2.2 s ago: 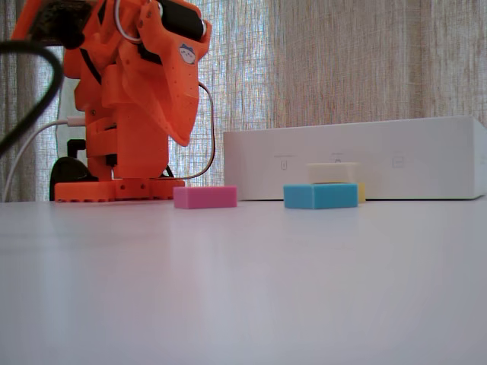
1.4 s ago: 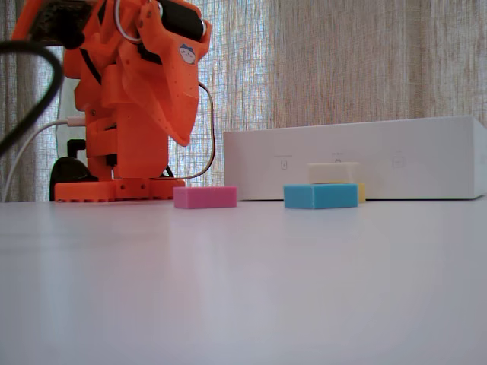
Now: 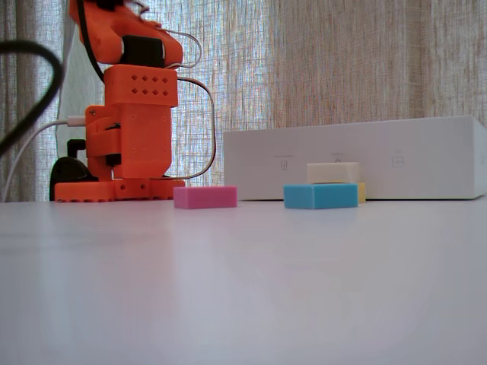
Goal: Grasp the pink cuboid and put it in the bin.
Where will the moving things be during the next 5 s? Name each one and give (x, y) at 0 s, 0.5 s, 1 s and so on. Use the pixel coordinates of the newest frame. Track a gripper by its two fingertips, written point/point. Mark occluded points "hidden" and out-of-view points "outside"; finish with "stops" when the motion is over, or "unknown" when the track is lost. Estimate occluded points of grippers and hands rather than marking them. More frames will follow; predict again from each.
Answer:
pink cuboid: (205, 197) (205, 197) (205, 197) (205, 197) (205, 197) (205, 197) hidden hidden (317, 116) hidden hidden
orange robot gripper: outside outside (216, 62)/(212, 60) (194, 148)/(189, 144) (200, 178)/(189, 174) (205, 209)/(189, 204) outside outside (335, 116)/(300, 125) outside outside

